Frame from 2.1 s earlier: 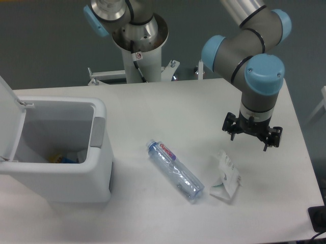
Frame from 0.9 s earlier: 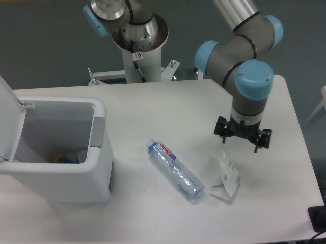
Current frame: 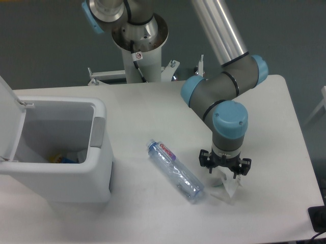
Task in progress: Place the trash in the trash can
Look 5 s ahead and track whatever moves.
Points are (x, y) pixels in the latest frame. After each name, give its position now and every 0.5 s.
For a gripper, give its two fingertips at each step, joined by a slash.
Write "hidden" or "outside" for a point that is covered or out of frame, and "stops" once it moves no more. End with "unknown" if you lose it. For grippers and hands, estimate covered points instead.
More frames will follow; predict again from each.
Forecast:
white plastic wrapper: (227, 178) (226, 181) (226, 182) (223, 187) (208, 191) (194, 195) (147, 179) (86, 143) (74, 152) (72, 154) (71, 155)
gripper: (234, 176)/(213, 171) (223, 176)/(223, 176) (223, 176)/(223, 176) (231, 182)/(231, 182) (241, 191)/(240, 191) (209, 184)/(207, 184) (159, 162)/(157, 161) (92, 121)/(89, 120) (56, 124)/(48, 118) (78, 137)/(46, 116) (148, 153)/(110, 140)

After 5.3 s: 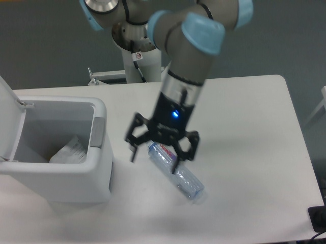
clear plastic bottle: (176, 171) (176, 171) (176, 171) (176, 171) (175, 170) (180, 166) (187, 162) (187, 162) (191, 160) (188, 158) (174, 150)
gripper: (170, 172)/(133, 161) (217, 181)/(185, 179) (213, 184)/(185, 187) (210, 185)/(183, 190) (207, 185)/(182, 190) (203, 188)/(186, 193) (202, 188)/(187, 193) (201, 189)/(187, 193) (207, 189)/(193, 193) (212, 184)/(197, 186) (193, 176)/(174, 174)

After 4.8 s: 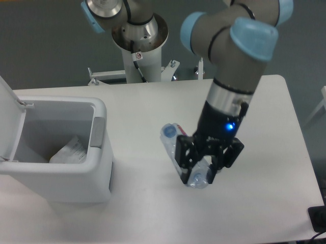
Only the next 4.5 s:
white plastic wrapper: (70, 155) (70, 155) (70, 155) (70, 155) hidden (54, 157) stops
clear plastic bottle: (185, 156) (152, 139) (100, 134) (57, 134) (51, 148) (55, 159) stops
gripper: (204, 181)/(187, 181) (160, 155)/(139, 147) (121, 142)/(99, 130) (48, 155)/(25, 140) (63, 160)/(22, 131) (138, 148)/(96, 126) (214, 155)/(175, 142) (250, 170)/(214, 163) (273, 162)/(239, 157) (274, 152)/(242, 143)

